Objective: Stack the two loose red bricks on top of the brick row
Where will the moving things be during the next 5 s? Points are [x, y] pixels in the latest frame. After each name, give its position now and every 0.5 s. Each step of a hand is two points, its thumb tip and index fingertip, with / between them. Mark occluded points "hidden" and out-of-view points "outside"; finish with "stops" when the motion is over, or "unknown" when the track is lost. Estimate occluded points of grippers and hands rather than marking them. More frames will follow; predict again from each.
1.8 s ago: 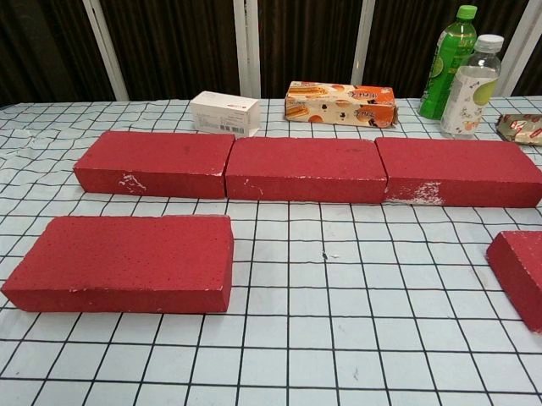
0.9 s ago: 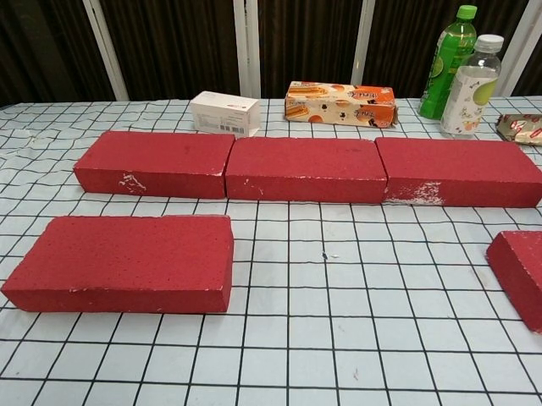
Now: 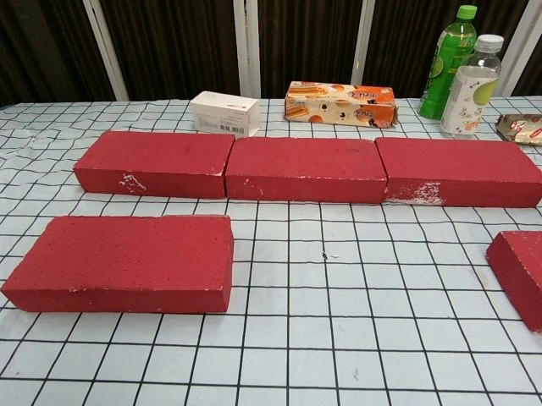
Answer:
chipped red brick: [523, 273] [523, 273] [523, 271] [524, 259] [517, 190] [487, 109] [400, 115] [396, 125] [400, 132] [394, 139] [395, 140]
right robot hand: outside outside outside outside outside [512, 131]/[472, 69] [390, 132]/[354, 82] [384, 140]/[353, 94] [386, 146]/[359, 102] [381, 153]/[355, 108] [384, 155]/[357, 109]

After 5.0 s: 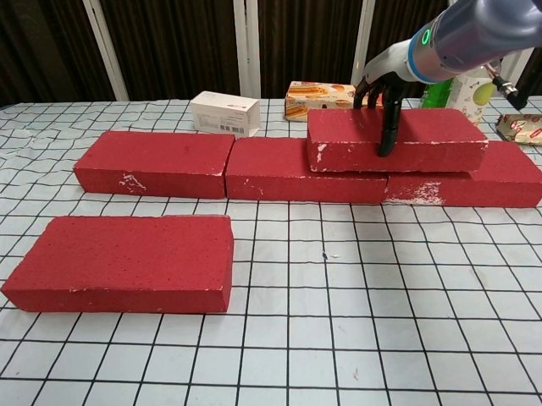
left robot hand: outside outside outside outside outside outside [7, 229]/[32, 145] [57, 287]/[126, 192] [80, 291]/[147, 201] [85, 298]/[150, 209] [87, 301]/[152, 214]
right robot hand: [384, 155]/[357, 109] [384, 156]/[357, 110] [382, 155]/[356, 107] [385, 125]/[356, 69] outside outside outside outside outside outside outside

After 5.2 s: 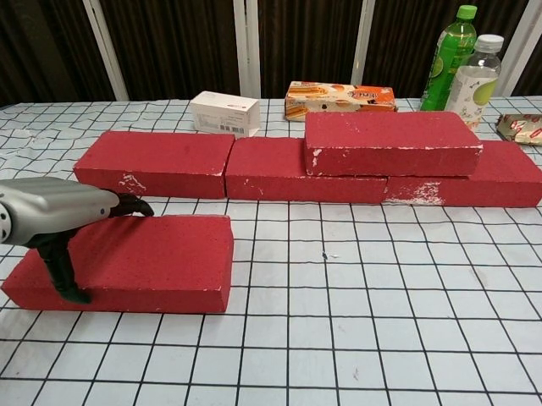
red brick: [125, 263] [130, 246] [138, 193] [158, 133] [191, 106] [208, 121] [216, 128] [219, 132] stops
left robot hand: [88, 301]/[152, 216] [98, 282]/[156, 199] [109, 222]/[162, 152] [133, 157]/[176, 95] [169, 128]/[204, 71] [185, 141]/[220, 88] [192, 147]/[227, 95] [196, 151]/[231, 99] [199, 154]/[233, 102] stops

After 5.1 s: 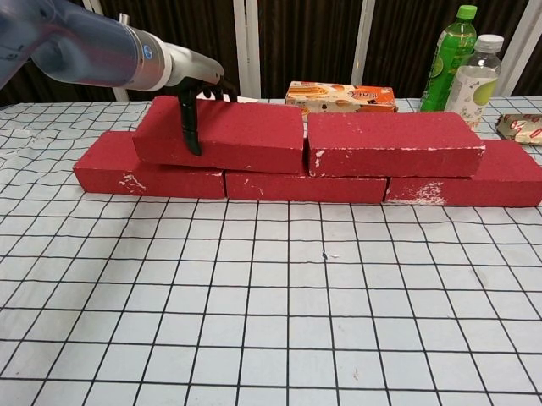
left robot hand: [198, 154]/[234, 102] [197, 155]/[232, 103] [196, 155]/[230, 103] [198, 155]/[232, 103] [193, 148]/[228, 92] [155, 134]/[192, 74] [52, 141]/[94, 86] [76, 156]/[116, 106] [101, 161]/[135, 115] [108, 164]/[140, 116] [113, 165]/[145, 116]

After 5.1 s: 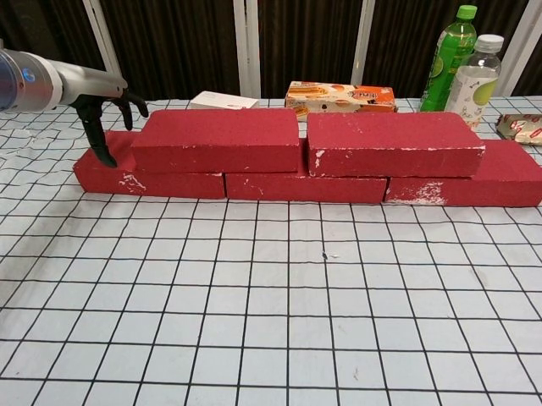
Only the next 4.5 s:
red brick: [218, 140] [219, 141] [222, 141] [222, 141] [222, 141] [222, 141] [224, 141] [225, 141] stops
left robot hand: [114, 166]/[146, 116] [118, 166]/[150, 116] [121, 165]/[152, 114] [117, 165]/[149, 114] [112, 169]/[144, 119] [118, 171]/[151, 120] [123, 172]/[155, 119] [126, 173]/[157, 120] [126, 173]/[158, 121] [79, 163]/[112, 109]

